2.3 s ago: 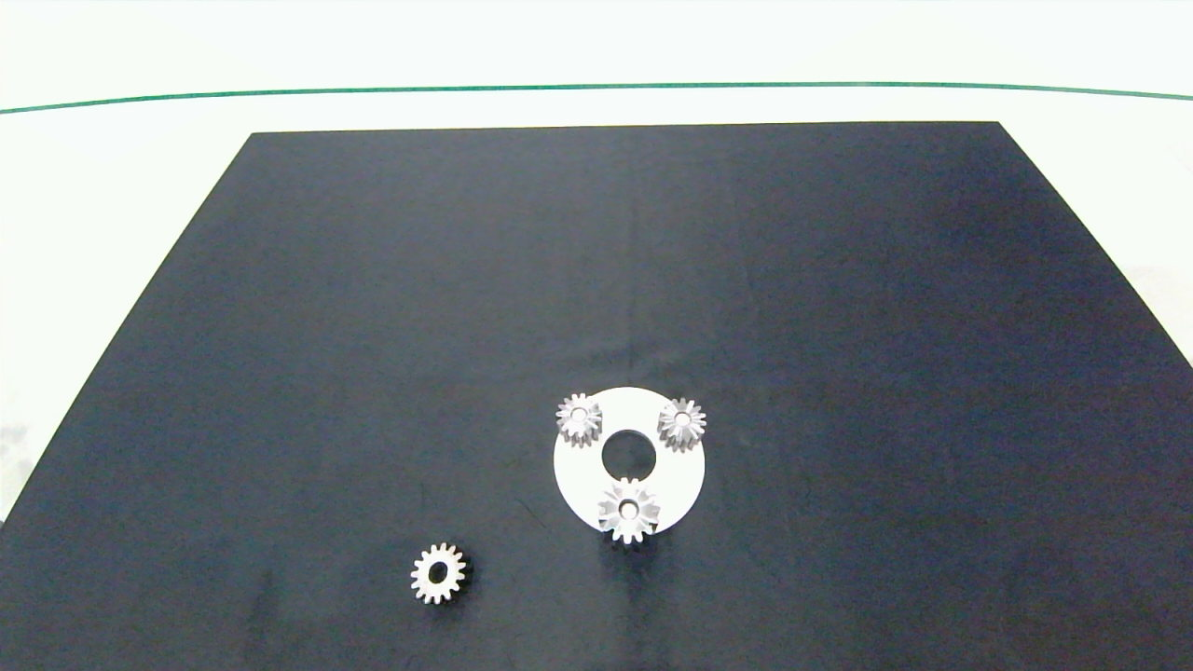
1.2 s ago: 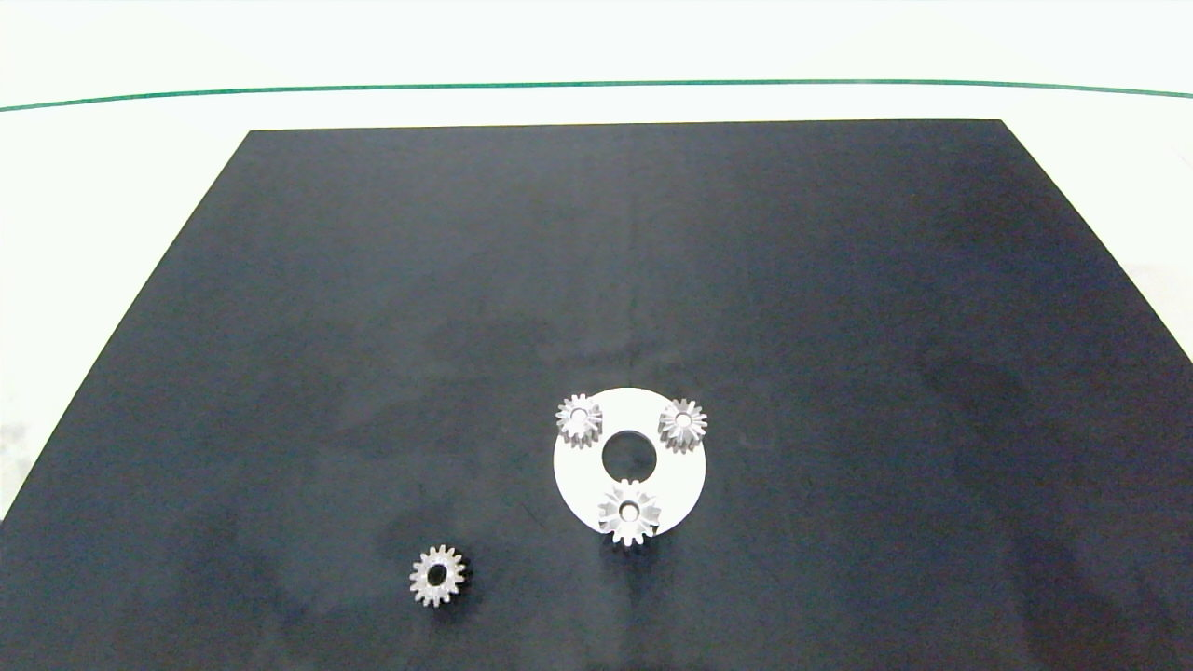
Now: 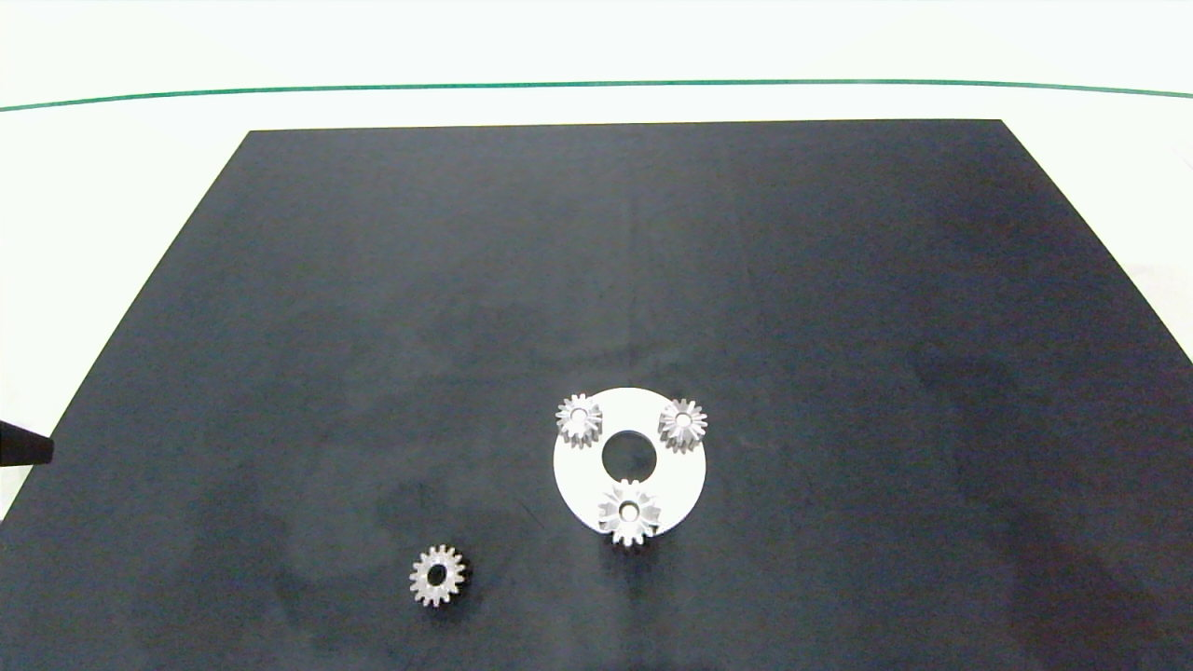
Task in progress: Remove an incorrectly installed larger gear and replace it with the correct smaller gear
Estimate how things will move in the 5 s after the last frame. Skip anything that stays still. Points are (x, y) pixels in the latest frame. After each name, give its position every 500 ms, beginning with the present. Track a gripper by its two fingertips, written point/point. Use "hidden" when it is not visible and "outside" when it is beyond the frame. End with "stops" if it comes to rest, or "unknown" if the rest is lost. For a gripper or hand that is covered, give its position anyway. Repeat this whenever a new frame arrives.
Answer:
robot's left gripper: outside/(34, 452) outside outside stops
robot's right gripper: outside (1147, 475)/outside (944, 428)/(1064, 368) (755, 458)/(868, 378) (671, 493)/(778, 392) (617, 558)/(708, 450) (616, 534)/(703, 443) (594, 542)/(679, 455) (585, 543)/(664, 457) (595, 536)/(659, 465) (604, 531)/(654, 471)

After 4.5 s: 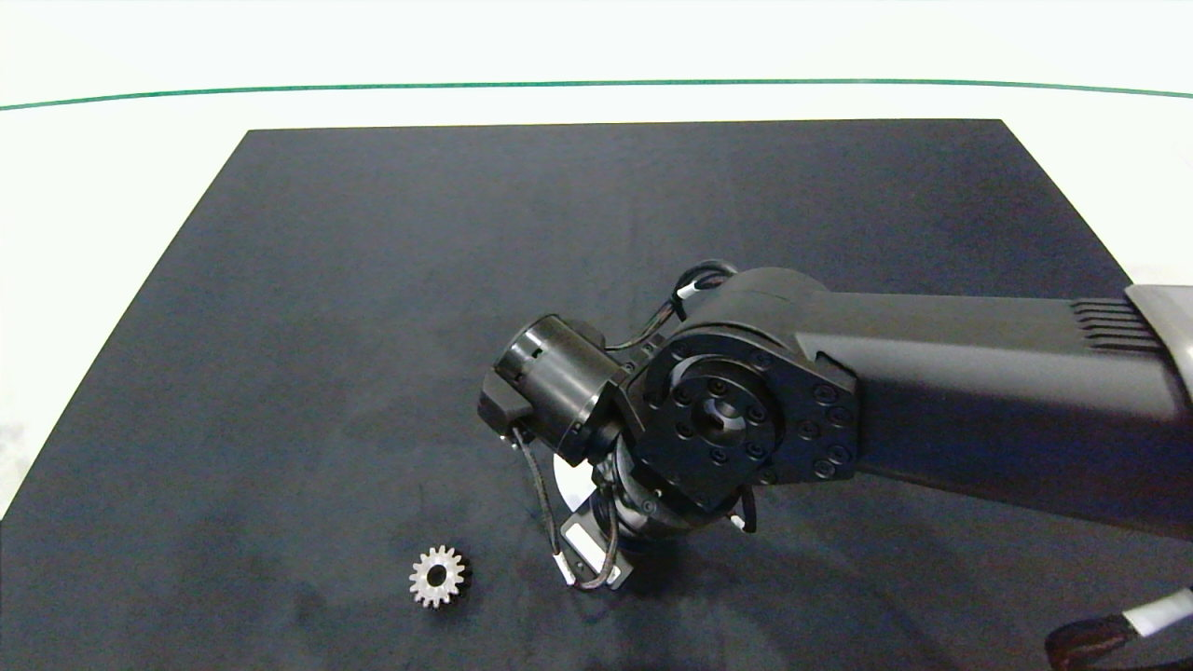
large silver gear: hidden hidden hidden hidden hidden hidden hidden (755, 518) (810, 561) (826, 582) (836, 589)
robot's right gripper: (596, 536)/(659, 465) (605, 530)/(654, 472) (611, 524)/(649, 478) (618, 517)/(645, 486) (624, 510)/(639, 492) (629, 491)/(635, 485) (656, 475)/(656, 475) (748, 504)/(748, 504) (805, 554)/(805, 554) (819, 571)/(819, 571) (832, 575)/(832, 575)

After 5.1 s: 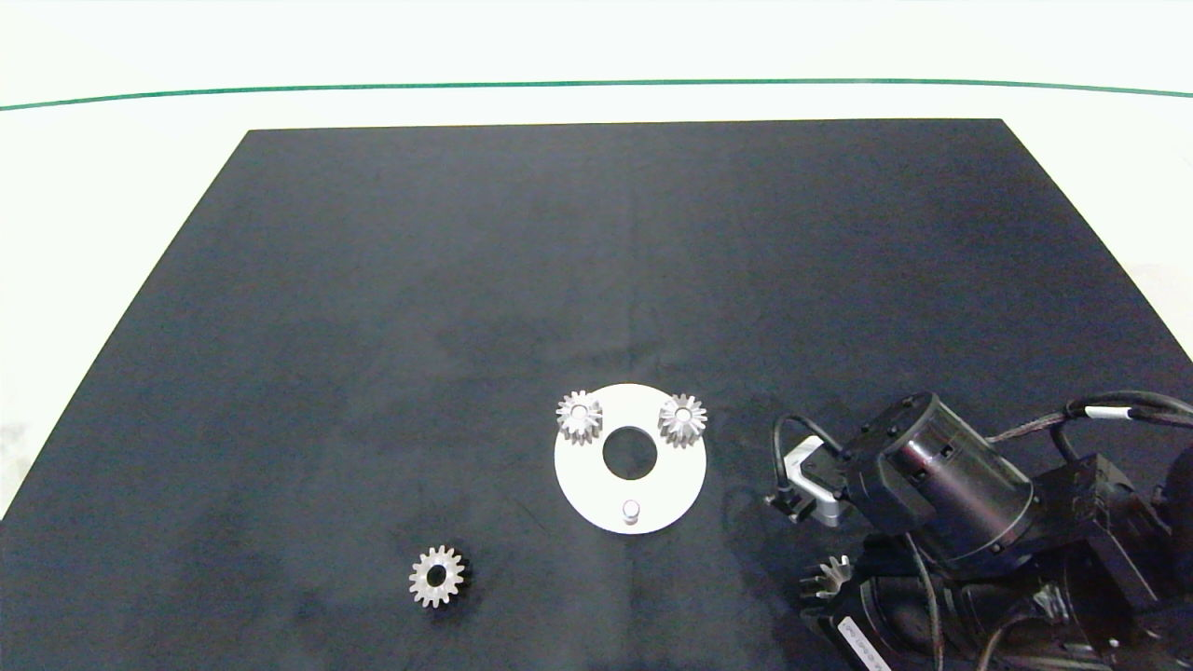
robot's left gripper: outside outside outside outside outside outside/(40, 483) (13, 506)/(184, 498) (166, 516)/(312, 522) (254, 538)/(392, 560) (320, 555)/(451, 579) (363, 563)/(492, 570)
robot's right gripper: (833, 577)/(833, 577) (814, 609)/(859, 560) (797, 624)/(875, 539) (809, 611)/(890, 526) (855, 543)/(954, 467) (948, 451)/(1076, 404) (989, 396)/(1135, 373) (974, 391)/(1118, 369) stops

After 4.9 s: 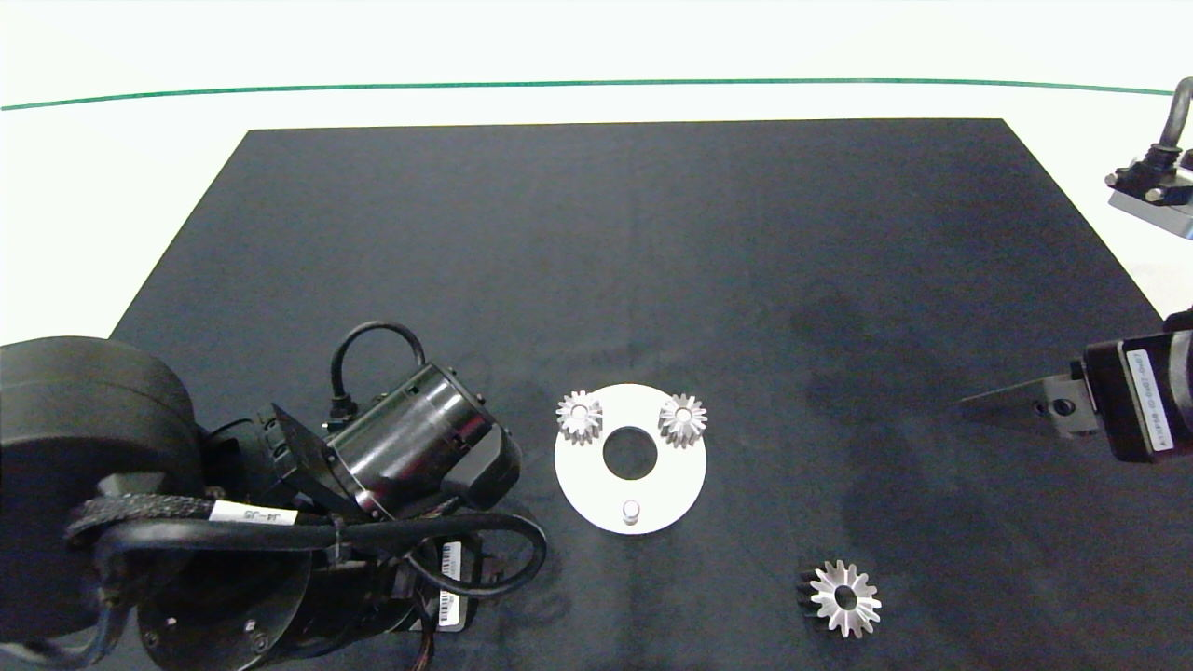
robot's left gripper: (355, 565)/(486, 573) (375, 559)/(500, 562) (368, 563)/(489, 565) (376, 572)/(477, 574) (387, 574)/(469, 575) (401, 573)/(464, 573) (409, 577)/(453, 577) (425, 575)/(450, 575) (439, 561)/(450, 561) (473, 527)/(483, 531) (487, 519)/(496, 524)
robot's right gripper: (974, 396)/(1117, 374) (974, 397)/(1117, 375) (969, 404)/(1109, 381) (969, 404)/(1109, 382) (968, 404)/(1107, 383) (967, 406)/(1106, 384) (967, 406)/(1106, 384) (967, 408)/(1105, 387) (976, 406)/(1115, 382) (991, 411)/(1131, 384) (1012, 416)/(1152, 386)

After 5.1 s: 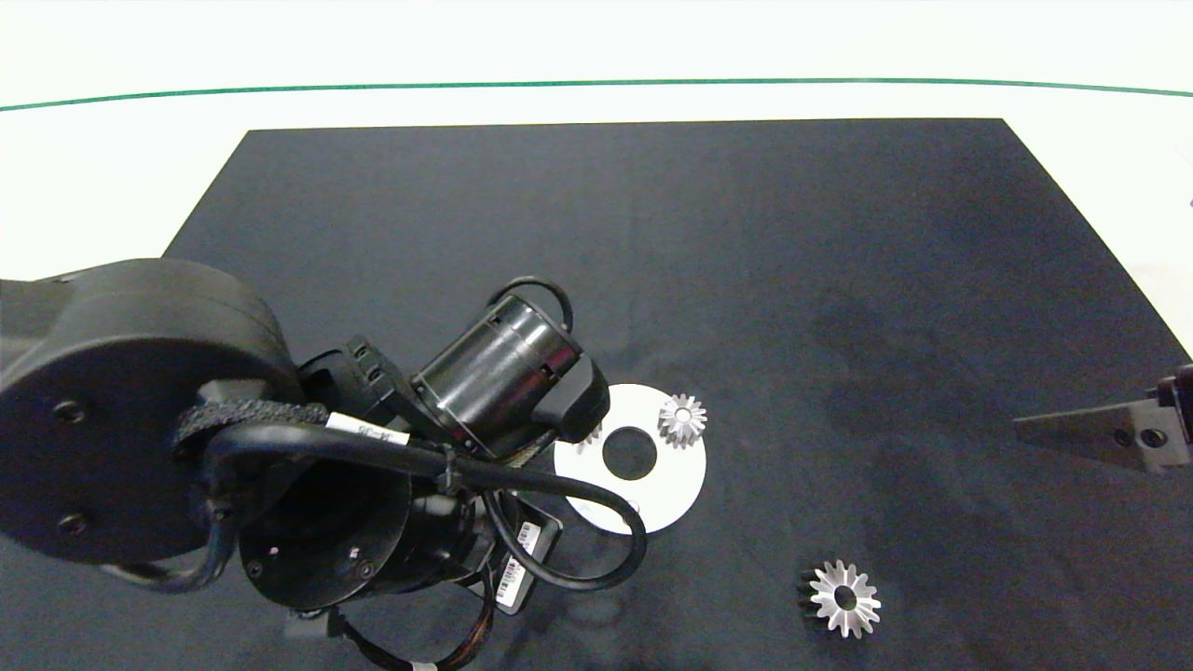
robot's left gripper: (490, 517)/(500, 523) (541, 504)/(551, 511) (581, 490)/(590, 496) (606, 495)/(615, 502) (633, 506)/(641, 513) (625, 501)/(634, 508) (606, 486)/(615, 493) (604, 498)/(612, 504) (611, 498)/(619, 504) (620, 497)/(628, 504) (634, 501)/(643, 508)
robot's right gripper: (1021, 414)/(1161, 384) (1064, 410)/outside (1100, 397)/outside (1164, 387)/outside (1180, 382)/outside (1177, 383)/outside stops

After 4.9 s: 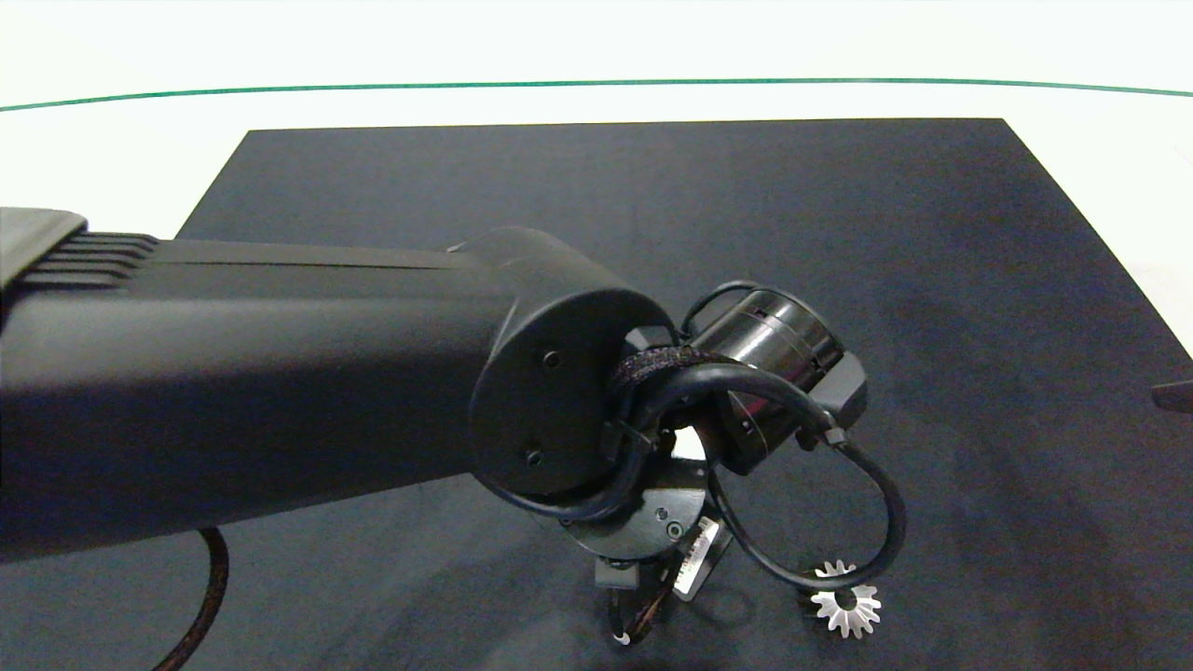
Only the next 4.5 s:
robot's left gripper: (632, 501)/(641, 508) (639, 498)/(647, 506) (640, 501)/(648, 508) (634, 500)/(642, 507) (643, 496)/(652, 504) (642, 496)/(651, 503) (624, 497)/(639, 510) (570, 467)/(672, 547) (512, 449)/(627, 512) (347, 381)/(480, 416)

